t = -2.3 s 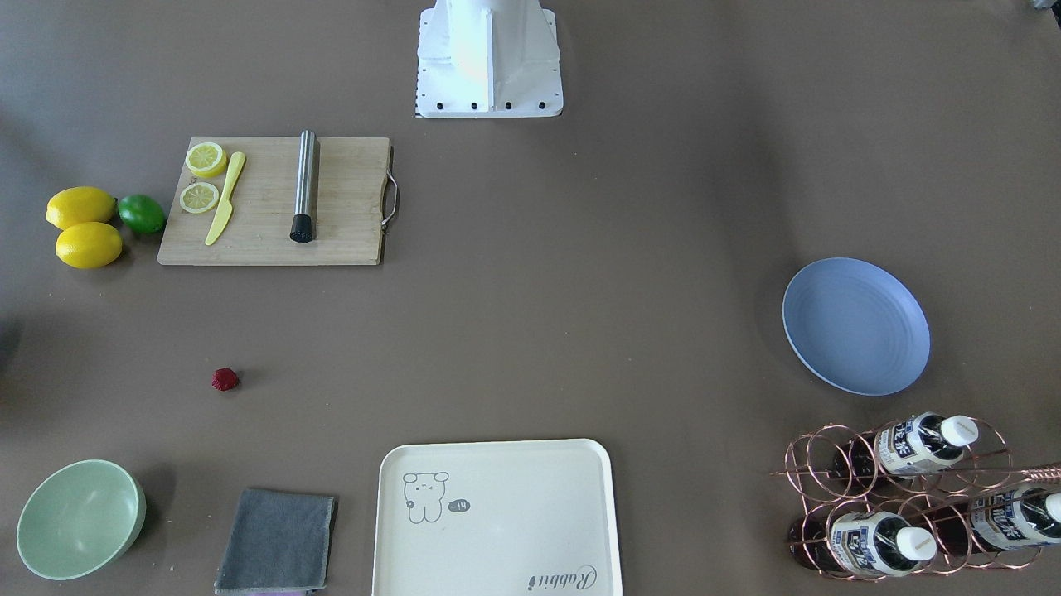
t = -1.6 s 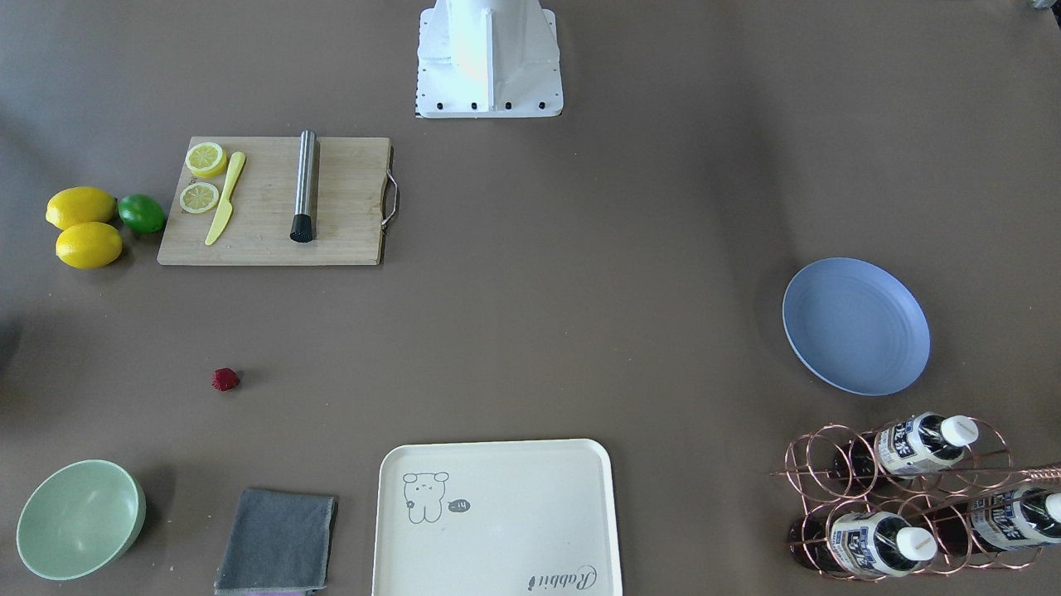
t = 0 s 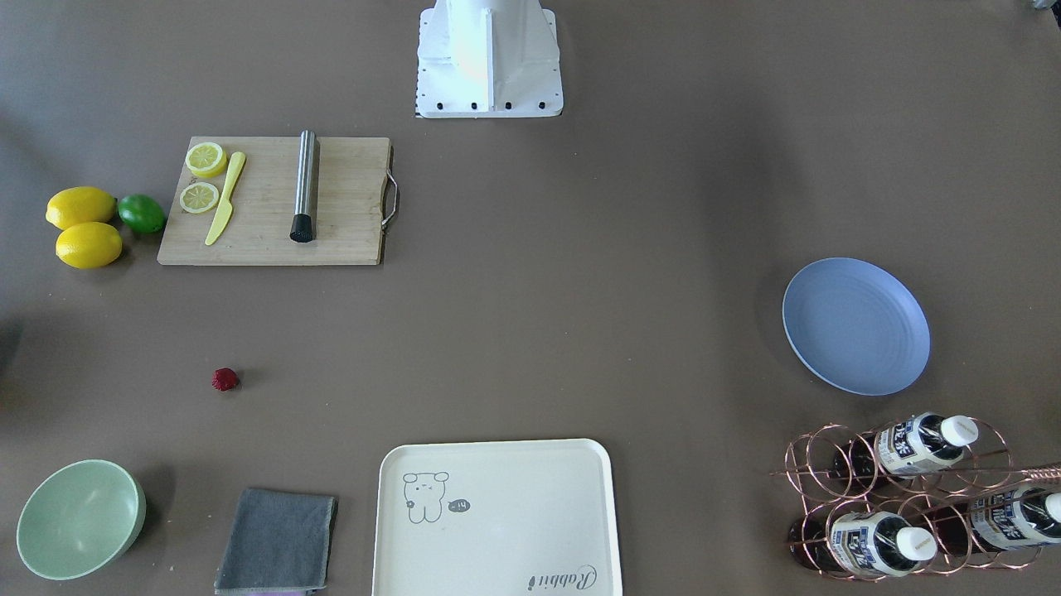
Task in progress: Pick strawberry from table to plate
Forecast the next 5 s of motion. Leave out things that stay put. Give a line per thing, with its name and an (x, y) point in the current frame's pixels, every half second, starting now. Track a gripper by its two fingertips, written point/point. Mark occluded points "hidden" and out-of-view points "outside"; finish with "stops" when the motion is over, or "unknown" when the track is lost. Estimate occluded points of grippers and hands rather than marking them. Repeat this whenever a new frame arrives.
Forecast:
blue plate: (855, 326) (855, 326) (855, 326) (855, 326) (855, 326) (855, 326) (856, 324) (858, 322) (849, 320) (756, 323) (664, 327)
robot's left gripper: outside outside outside outside/(1020, 287) (999, 338)/(943, 317) (987, 342)/(933, 322) (974, 340)/(922, 320) (963, 340)/(921, 323) (940, 337)/(931, 333) (905, 338)/(903, 338) (771, 341)/(769, 340)

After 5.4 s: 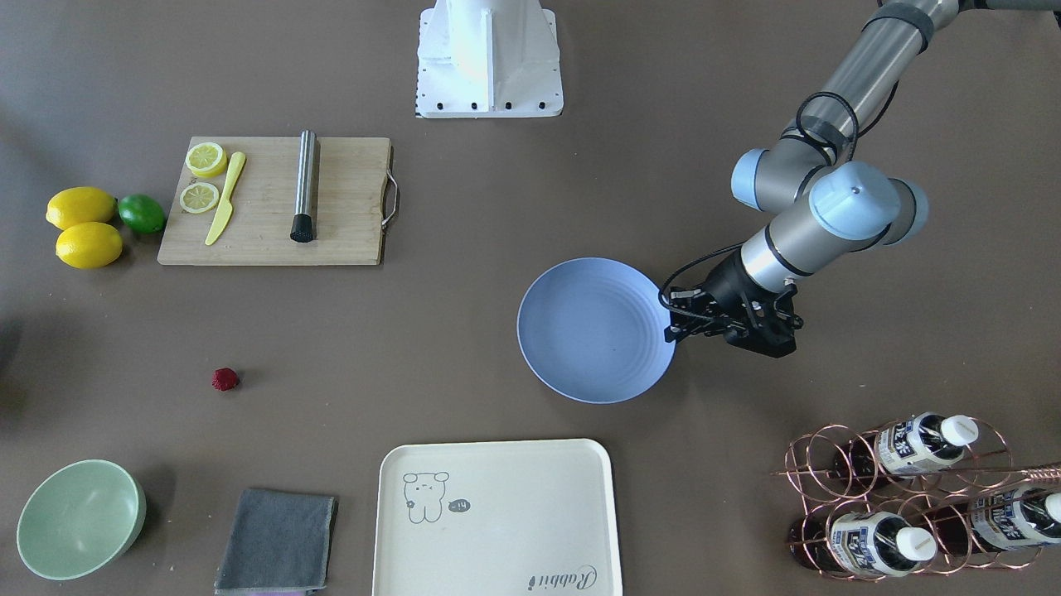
blue plate: (597, 329) (532, 320) (504, 316) stops
robot's left gripper: (677, 336)/(675, 335) (597, 324)/(595, 323) (577, 317)/(575, 317) (611, 322)/(584, 314) (777, 318)/(720, 300) (1015, 306)/(947, 286) outside outside stops
robot's right gripper: outside outside outside outside (53, 308)/outside (190, 335)/(120, 338) (232, 364)/(164, 366) (246, 392)/(182, 397) (256, 389)/(196, 392) (258, 388)/(213, 390) (272, 384)/(251, 383)

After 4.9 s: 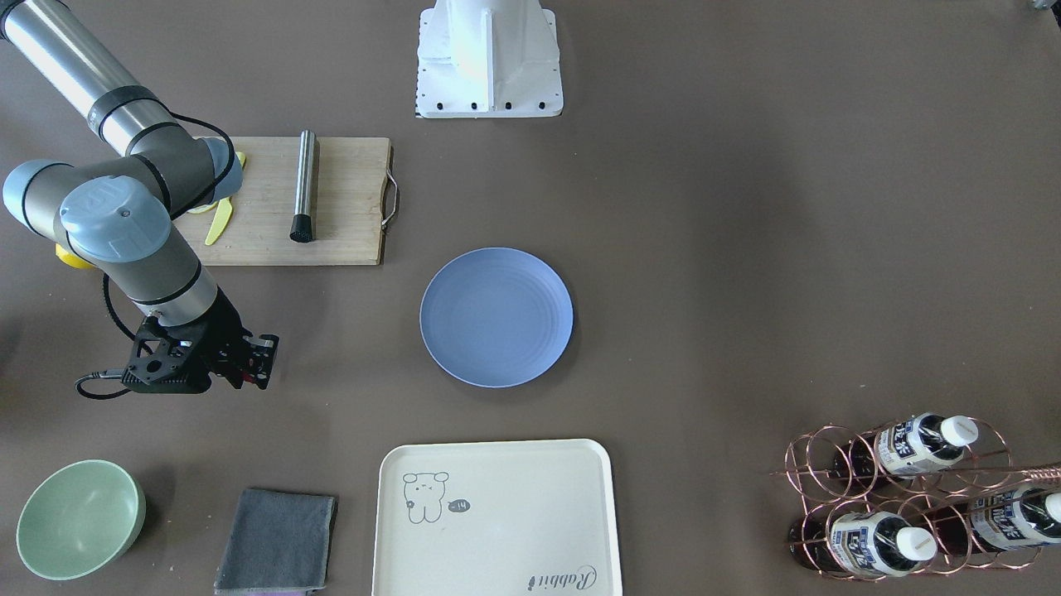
red strawberry: hidden (368, 349) (435, 328) (498, 309) (496, 312) stops
robot's right gripper: (266, 384)/(245, 384) (365, 366)/(345, 361) (483, 315)/(464, 309) (510, 324)/(491, 318) (505, 333)/(487, 327) (500, 333)/(480, 327) (514, 337)/(459, 324) (412, 364)/(344, 351) (141, 360)/(60, 361) outside outside

